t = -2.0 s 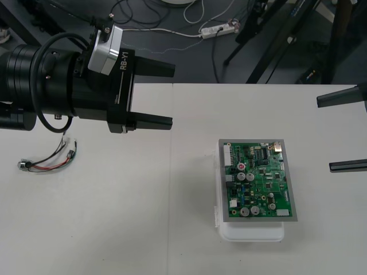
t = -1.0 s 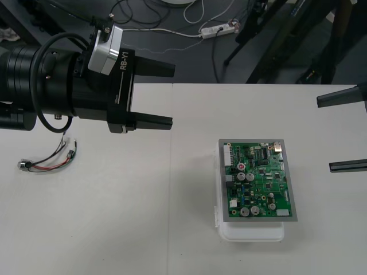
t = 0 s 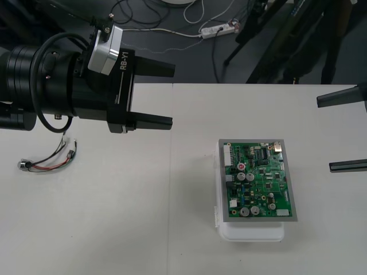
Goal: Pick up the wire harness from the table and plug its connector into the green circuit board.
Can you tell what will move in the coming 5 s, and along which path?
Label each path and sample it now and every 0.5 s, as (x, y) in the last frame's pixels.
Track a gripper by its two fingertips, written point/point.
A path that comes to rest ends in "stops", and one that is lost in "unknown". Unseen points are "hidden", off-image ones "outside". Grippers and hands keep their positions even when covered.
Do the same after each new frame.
robot's left gripper: (169, 125)/(172, 79) (169, 125)/(172, 79) (169, 125)/(172, 79) (169, 125)/(172, 79) (169, 125)/(172, 79) (163, 137)/(166, 95) (134, 139)/(138, 99) (87, 136)/(90, 101) (50, 148)/(53, 116) (24, 163)/(28, 132) (8, 169)/(17, 140)
robot's right gripper: (327, 161)/(317, 104) (327, 161)/(317, 104) (327, 161)/(317, 104) (327, 161)/(317, 104) (327, 161)/(317, 104) (327, 161)/(317, 104) (320, 170)/(309, 116) (333, 172)/(313, 112) (323, 163)/(307, 97) (322, 165)/(307, 99) (321, 166)/(308, 98)

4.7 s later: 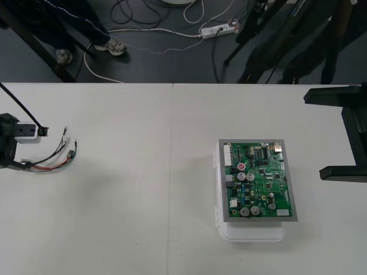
wire harness: (50, 156) (50, 156) (50, 156) (50, 156) (50, 156) (50, 156) (50, 156) (52, 156) (65, 146) (82, 132) (102, 116)
robot's left gripper: (18, 167)/(23, 137) (1, 171)/(15, 143) (2, 180)/(12, 152) (11, 178)/(17, 151) (11, 179)/(16, 153) (19, 179)/(23, 153) (21, 181)/(26, 156) (27, 171)/(29, 161) (31, 160)/(33, 150) (60, 144)/(62, 134) (78, 131)/(81, 120)

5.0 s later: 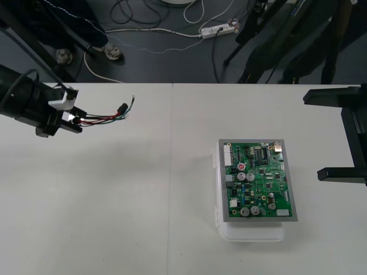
wire harness: (102, 116) (140, 108) (178, 100) (209, 123) (233, 166) (252, 201) (253, 204) (253, 204) (253, 202) stops
robot's left gripper: (78, 131)/(81, 120) (100, 113)/(103, 101) (151, 130)/(155, 119) (176, 169)/(186, 160) (192, 220)/(205, 212) (200, 256)/(214, 246) (201, 259)/(216, 249) stops
robot's right gripper: (319, 166)/(306, 99) (319, 167)/(306, 99) (319, 167)/(306, 100) (319, 167)/(306, 100) (322, 169)/(308, 101) outside/(342, 93) (334, 145)/(304, 89) (315, 153)/(281, 97) (322, 163)/(281, 102) (324, 178)/(280, 114) (335, 186)/(283, 115)

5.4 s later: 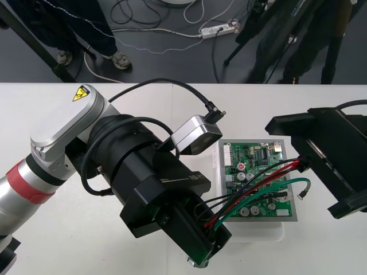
wire harness: (252, 201) (252, 201) (252, 201) (252, 201) (252, 201) (253, 200) (254, 199) (255, 197) (252, 178) (257, 163) (244, 152)
robot's left gripper: (201, 260)/(216, 250) (201, 260)/(216, 250) (201, 260)/(216, 250) (201, 260)/(216, 250) (201, 260)/(216, 250) (201, 260)/(216, 250) (201, 260)/(216, 250) (183, 267)/(227, 238) (172, 201)/(208, 173) (135, 132)/(169, 108) (139, 116)/(161, 96)
robot's right gripper: (333, 201)/(274, 129) (333, 196)/(269, 123) (352, 199)/(276, 129) (352, 200)/(274, 130) (351, 199)/(275, 130) (313, 165)/(304, 157) (313, 165)/(304, 157) (313, 165)/(304, 157) (320, 164)/(311, 156) (295, 154)/(290, 147) (266, 132)/(264, 126)

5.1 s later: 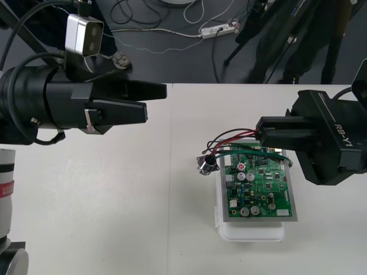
wire harness: (241, 150) (227, 144) (219, 144) (214, 145) (213, 146) (213, 147) (212, 147) (211, 146) (211, 145) (209, 144) (208, 142)
robot's left gripper: (144, 116)/(163, 96) (160, 138)/(174, 97) (180, 161)/(197, 115) (198, 169)/(213, 114) (203, 163)/(217, 107) (208, 146)/(218, 107) (214, 141)/(220, 112) (210, 141)/(217, 112) (211, 132)/(214, 118) (211, 132)/(214, 119) (212, 130)/(212, 128)
robot's right gripper: (261, 133)/(259, 126) (240, 131)/(239, 124) (227, 128)/(226, 122) (224, 131)/(223, 124) (224, 132)/(223, 125) (224, 133)/(223, 126) (222, 136)/(221, 129) (221, 133)/(221, 125) (221, 130)/(220, 122) stops

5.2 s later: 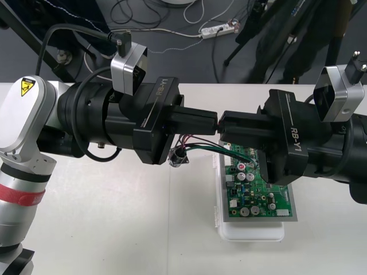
wire harness: (208, 142) (207, 141) (195, 138) (168, 133) (158, 140) (166, 157) (173, 173) (179, 179) (185, 182) (193, 183) (200, 184)
robot's left gripper: (212, 130)/(212, 128) (211, 127)/(211, 126) (199, 123)/(199, 121) (165, 122)/(166, 121) (155, 131)/(155, 130) (157, 148)/(157, 147) (169, 170)/(170, 169) (175, 178)/(176, 177) (185, 180)/(185, 179) (193, 182)/(193, 181) (202, 185)/(202, 184)
robot's right gripper: (221, 128)/(221, 119) (223, 165)/(222, 104) (256, 182)/(251, 122) (287, 174)/(279, 120) (313, 171)/(303, 123) (323, 175)/(313, 132) (331, 192)/(320, 152) (322, 209)/(312, 171) (310, 206)/(304, 168) (304, 205)/(299, 168) (297, 206)/(291, 169)

